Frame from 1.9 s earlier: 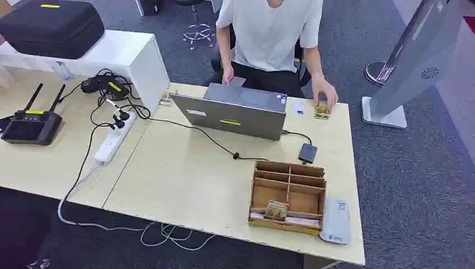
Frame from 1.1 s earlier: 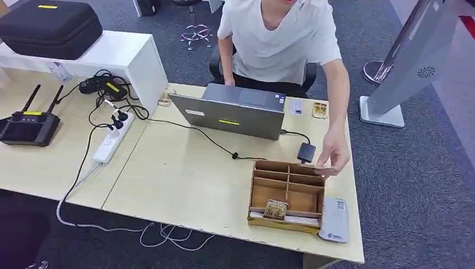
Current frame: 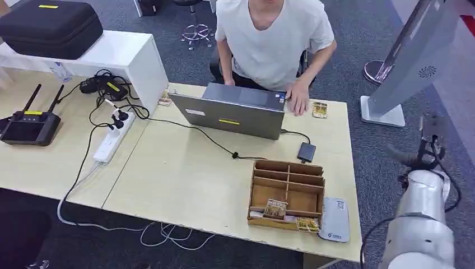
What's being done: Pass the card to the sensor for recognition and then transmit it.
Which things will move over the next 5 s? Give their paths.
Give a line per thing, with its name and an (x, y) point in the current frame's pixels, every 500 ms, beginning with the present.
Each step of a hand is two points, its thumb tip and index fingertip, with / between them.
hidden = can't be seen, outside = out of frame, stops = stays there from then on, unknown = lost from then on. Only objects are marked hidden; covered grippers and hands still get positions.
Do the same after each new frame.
white card: (298, 108) (332, 84) (361, 84) (373, 95) (361, 95) (364, 93) (385, 118) (392, 148) (395, 179) (399, 210) (381, 221)
yellow patterned card case: (276, 210) (276, 210) (276, 210) (276, 210) (276, 210) (276, 210) (275, 215) (274, 217) (273, 219) stops
human hand on the left: (233, 88)/(229, 91) (235, 87)/(230, 90) (235, 86)/(230, 90) (234, 89)/(229, 93) (240, 94)/(235, 98) stops
human hand on the right: (287, 98)/(293, 112) (326, 79)/(326, 86) (357, 79)/(364, 86) (370, 87)/(384, 98) (354, 91)/(368, 95) (304, 116)/(295, 133) (286, 200)/(294, 213) (287, 179)/(296, 189) (292, 132)/(298, 140) (297, 85)/(301, 91) (297, 106)/(304, 115)
right robot hand: (387, 147)/(423, 117) (394, 105)/(448, 56) (388, 95)/(437, 38) (373, 104)/(405, 48) (364, 102)/(373, 86) (362, 99)/(370, 89) (383, 122)/(391, 115) (389, 152)/(399, 146) (393, 183)/(405, 179) (396, 215)/(410, 212) (380, 225)/(392, 220)

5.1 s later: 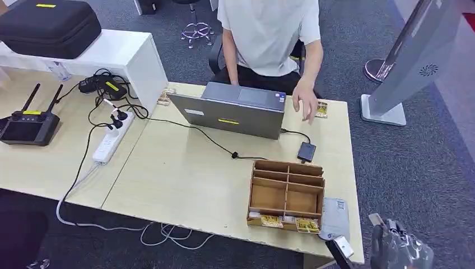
white card: (378, 223) (370, 225) (354, 226) (327, 228) (317, 227) (319, 223) (330, 216) (341, 214) (349, 170) (357, 126) (355, 91)
yellow patterned card case: (307, 224) (306, 222) (299, 214) stops
yellow patterned card case: (272, 221) (270, 218) (265, 206) stops
brown desk organizer: (287, 197) (286, 195) (282, 185) stops
human hand on the right: (297, 110)/(304, 120) (292, 165)/(304, 170) (295, 154)/(305, 159) (321, 140)/(322, 149) (329, 146)/(330, 156) (327, 158)/(334, 171) (330, 161)/(333, 176) (330, 165)/(334, 177) (332, 156)/(340, 165) (334, 147)/(347, 154) (350, 91)/(345, 106)
right robot hand: (377, 227)/(389, 221) (370, 230)/(380, 223) (354, 231)/(364, 224) (327, 232)/(337, 224) (318, 232)/(326, 223) (320, 227)/(327, 218) (327, 221)/(335, 213) (338, 218)/(345, 212) (347, 175)/(356, 168) (355, 131)/(367, 125) (353, 97)/(367, 88)

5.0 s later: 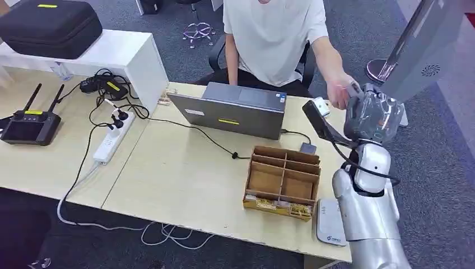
white card: (355, 91) (298, 114) (298, 108) stops
human hand on the left: (238, 94)/(234, 99) (237, 90)/(233, 94) (239, 81)/(234, 86) (240, 77)/(235, 82) (242, 75)/(235, 80) (244, 73)/(236, 79) (242, 73)/(236, 79) (239, 75)/(235, 79) (236, 77)/(234, 80) (241, 75)/(234, 80) (240, 76)/(233, 80)
human hand on the right: (350, 91)/(345, 106) (295, 106)/(300, 111) (288, 96)/(294, 103) (282, 70)/(291, 75) (265, 13)/(258, 14) (261, 0)/(249, 1) (261, 0)/(250, 1) (262, 0)/(250, 1) (263, 0)/(250, 1) (261, 17)/(252, 15) (258, 51)/(253, 45)
right robot hand: (353, 97)/(367, 88) (337, 122)/(369, 77) (346, 143)/(385, 98) (366, 186)/(407, 145) (350, 221)/(376, 181) (330, 236)/(348, 196) (321, 237)/(334, 198) (314, 236)/(323, 197) (310, 233)/(316, 195) (306, 229)/(312, 190) (300, 224)/(306, 186)

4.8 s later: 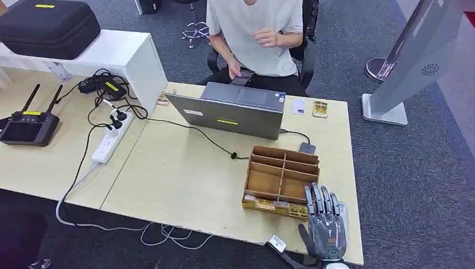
yellow patterned card case: (300, 210) (300, 210) (300, 210) (299, 208) (300, 204) (310, 165) (321, 121) (336, 98) (330, 103) (321, 111) (321, 111)
human hand on the right: (258, 42)/(255, 34) (257, 65)/(249, 62) (261, 71)/(255, 73) (267, 80)/(272, 85) (270, 88)/(277, 95) (270, 89)/(276, 99) (306, 93)/(295, 104) (339, 91)/(326, 104) (324, 96)/(324, 107) (311, 104)/(317, 113) (312, 107)/(320, 115)
right robot hand: (301, 225)/(307, 187) (299, 221)/(306, 184) (300, 220)/(306, 184) (300, 215)/(304, 198) (301, 209)/(304, 200) (315, 170)/(318, 158) (328, 124)/(333, 111) (336, 105)/(345, 87) (371, 115)/(388, 88) outside outside

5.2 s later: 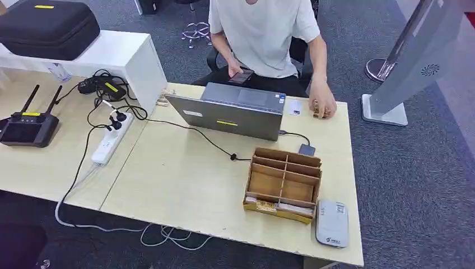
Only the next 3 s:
human hand on the left: (243, 72)/(234, 78) (235, 75)/(230, 78) (231, 76)/(229, 78) (230, 77)/(228, 79) (232, 76)/(228, 79) stops

